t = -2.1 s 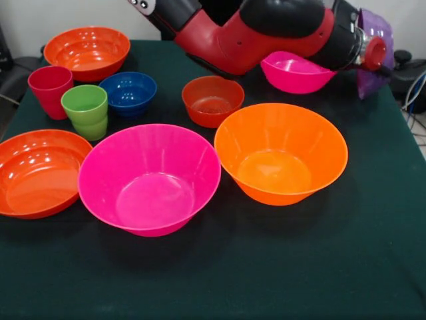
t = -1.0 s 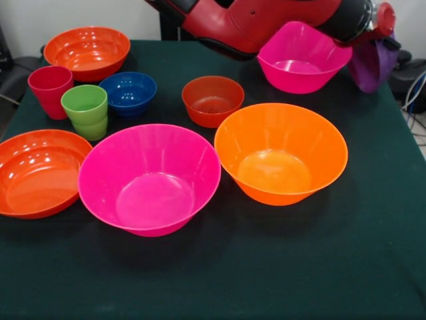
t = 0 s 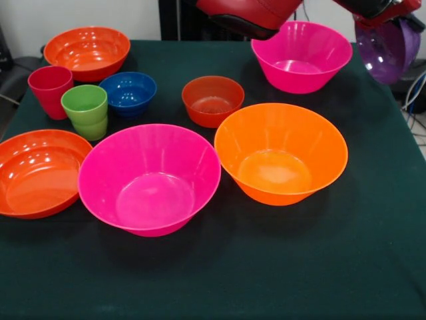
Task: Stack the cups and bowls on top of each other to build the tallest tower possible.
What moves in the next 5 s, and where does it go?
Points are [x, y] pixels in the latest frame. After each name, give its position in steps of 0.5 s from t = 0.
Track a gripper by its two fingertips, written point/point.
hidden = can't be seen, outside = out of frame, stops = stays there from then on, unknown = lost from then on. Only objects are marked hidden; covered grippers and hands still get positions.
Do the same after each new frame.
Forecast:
purple bowl: [386, 45] [398, 41] [402, 40] [397, 37] [387, 32] [374, 27] [362, 25] [354, 27] [349, 21] [345, 9] [340, 6]
robot gripper: [423, 29]/[409, 30] [425, 23]/[420, 24] [425, 22]/[424, 24] [425, 25]/[418, 26] [418, 26]/[407, 26] [403, 22]/[394, 23] [391, 25]/[381, 25] [384, 30]/[375, 31] [379, 23]/[371, 24] [374, 7]/[366, 9] [370, 3]/[362, 5]

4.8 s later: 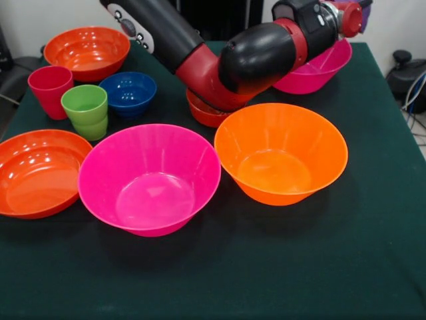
purple bowl: [342, 5] [337, 9] [335, 11] [334, 12] [337, 16] [337, 20] [337, 23] [337, 23] [337, 23] [341, 24] [345, 34]
large pink bowl: [302, 57] [302, 57] [302, 57] [302, 57] [303, 56] [310, 50] [315, 46] [315, 45] [315, 45] [319, 43] [333, 39]
robot gripper: [372, 1]/[364, 3] [367, 7]/[359, 9] [364, 9]/[356, 11] [363, 10]/[355, 12] [366, 18]/[358, 20] [368, 23]/[360, 25] [369, 26]/[361, 28] [369, 26]/[361, 28] [369, 26]/[361, 28] [373, 30]/[365, 32] [377, 40]/[369, 42]

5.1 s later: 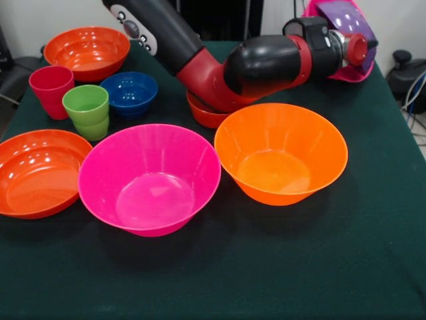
purple bowl: [345, 36] [345, 29] [345, 13] [346, 4] [351, 2] [361, 0] [376, 8] [386, 35] [389, 73] [379, 91] [365, 94]
large pink bowl: [336, 38] [336, 34] [322, 37] [317, 43] stops
large pink bowl: [149, 180] [149, 180] [149, 180] [149, 180] [149, 180] [149, 180] [149, 180] [149, 180] [149, 180] [147, 181] [133, 190]
large orange bowl: [281, 154] [281, 154] [281, 154] [281, 154] [281, 154] [281, 154] [281, 154] [281, 154] [281, 154] [280, 153] [269, 152]
robot gripper: [377, 43]/[369, 44] [376, 33]/[368, 34] [377, 12]/[369, 14] [378, 0]/[370, 1] [383, 0]/[375, 0] [388, 0]/[380, 0] outside [420, 25]/[411, 26] [422, 69]/[414, 68] [412, 99]/[404, 98] [402, 106]/[394, 105]

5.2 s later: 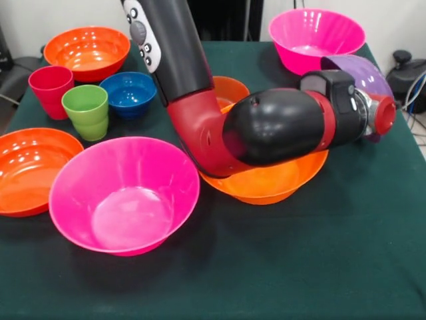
purple bowl: [360, 95] [356, 93] [350, 79] [354, 50] [370, 40] [387, 43] [389, 53] [377, 58] [372, 65] [368, 74] [356, 75]
large orange bowl: [262, 151] [254, 151] [252, 155] [250, 158] stops
robot gripper: [400, 105]/[391, 104] [396, 103]/[388, 103] [391, 88]/[382, 89] [394, 55]/[385, 56] [409, 42]/[400, 44] [425, 43]/[415, 44] [425, 53]/[416, 54] [413, 62]/[404, 62] [409, 71]/[399, 71] [407, 82]/[397, 82] [397, 85]/[388, 86]

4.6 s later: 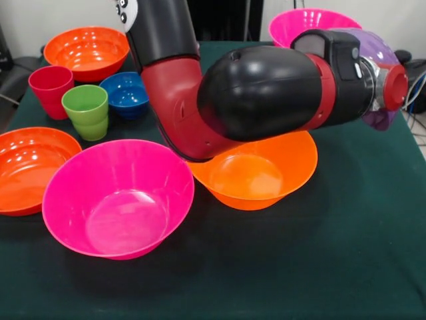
purple bowl: [367, 75] [353, 75] [355, 59] [355, 46] [345, 60] [315, 86] [295, 91] [285, 84] [276, 82] [273, 89] [276, 91]
robot gripper: [406, 85]/[397, 85] [395, 85]/[385, 86] [398, 65]/[388, 66] [400, 46]/[390, 48] [388, 59]/[378, 60] [355, 90]/[345, 89] [333, 96]/[322, 96] [326, 89]/[316, 89] [318, 90]/[308, 92] [312, 98]/[303, 101] [315, 100]/[306, 103]

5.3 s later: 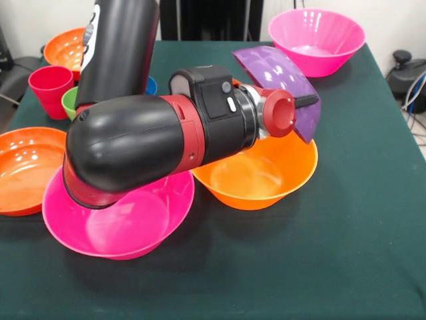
purple bowl: [279, 91] [282, 100] [281, 113] [284, 118] [290, 118] [291, 140] [268, 154] stops
large pink bowl: [118, 199] [118, 199] [118, 199] [119, 198] [122, 195] [126, 193] [124, 199] [122, 202] stops
large orange bowl: [250, 158] [252, 155] [254, 150] [259, 148] [263, 150] [268, 152] stops
robot gripper: [318, 99]/[310, 101] [319, 109]/[310, 112] [315, 125]/[306, 127] [318, 130]/[310, 132] [328, 120]/[312, 126] [350, 110]/[306, 126] [367, 105]/[324, 121] [381, 106]/[337, 123] [371, 107]/[328, 124] [363, 46]/[324, 65] outside

